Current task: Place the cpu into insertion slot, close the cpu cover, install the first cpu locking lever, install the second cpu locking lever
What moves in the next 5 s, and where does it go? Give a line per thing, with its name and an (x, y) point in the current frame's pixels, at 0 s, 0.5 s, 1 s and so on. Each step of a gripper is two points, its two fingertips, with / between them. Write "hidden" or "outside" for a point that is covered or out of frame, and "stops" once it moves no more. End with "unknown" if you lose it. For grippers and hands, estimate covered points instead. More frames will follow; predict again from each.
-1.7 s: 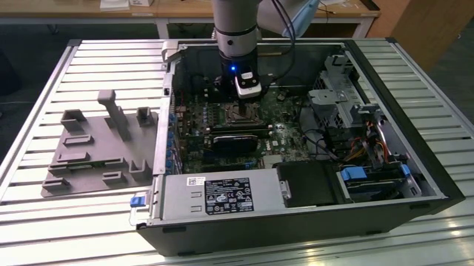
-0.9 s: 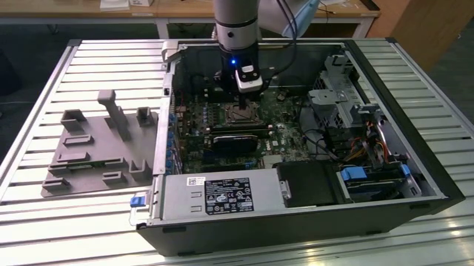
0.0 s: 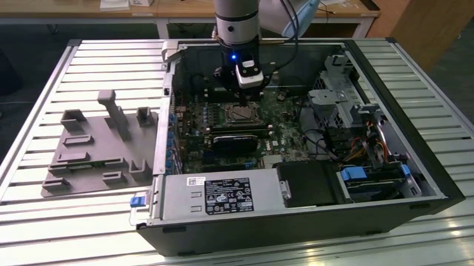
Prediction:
gripper: (244, 107)/(244, 107) (244, 107)/(244, 107) (244, 107)/(244, 107) (245, 109)/(244, 109) (246, 111)/(246, 111) (247, 112)/(247, 112) (248, 113)/(248, 113) (248, 115)/(248, 115) (249, 117)/(249, 117) stops

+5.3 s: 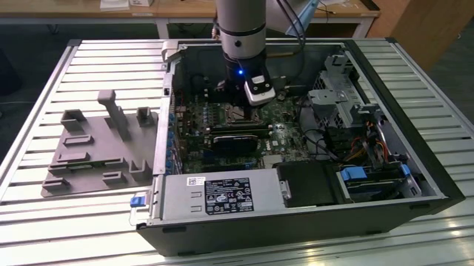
gripper: (248, 120)/(248, 120) (247, 121)/(247, 121) (243, 122)/(243, 122) (241, 123)/(240, 123) (240, 123)/(240, 123) (239, 124)/(238, 124) (237, 124)/(237, 124) stops

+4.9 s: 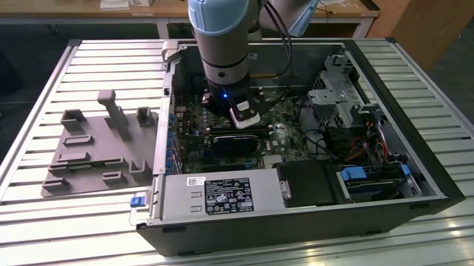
gripper: (235, 126)/(234, 126) (233, 125)/(233, 125) (232, 126)/(232, 126) (231, 125)/(231, 125) (229, 125)/(229, 125) (228, 124)/(228, 124) (228, 123)/(228, 123) (227, 123)/(227, 123) (227, 123)/(227, 123) (228, 120)/(227, 120) (228, 117)/(228, 117)

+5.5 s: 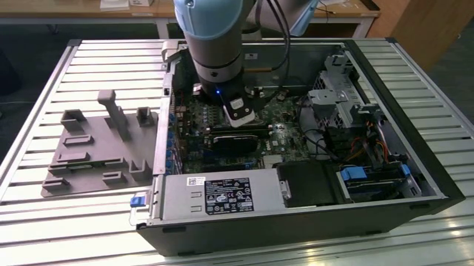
gripper: (228, 114)/(228, 114) (228, 110)/(228, 110) (229, 110)/(229, 110) (232, 112)/(231, 112) (236, 112)/(236, 112) (238, 113)/(238, 113) (238, 115)/(238, 115) (238, 118)/(238, 118) (237, 120)/(237, 120) (235, 122)/(235, 122) (233, 124)/(233, 124)

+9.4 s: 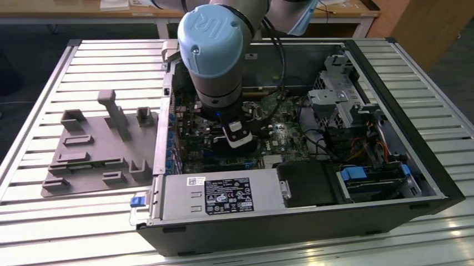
gripper: (226, 126)/(226, 126) (226, 126)/(226, 126) (226, 125)/(226, 125) (226, 125)/(226, 125) (226, 124)/(226, 124) (226, 120)/(226, 120) (227, 116)/(227, 116) (228, 116)/(228, 116) (233, 118)/(233, 118) (239, 119)/(239, 119) (244, 121)/(244, 121)

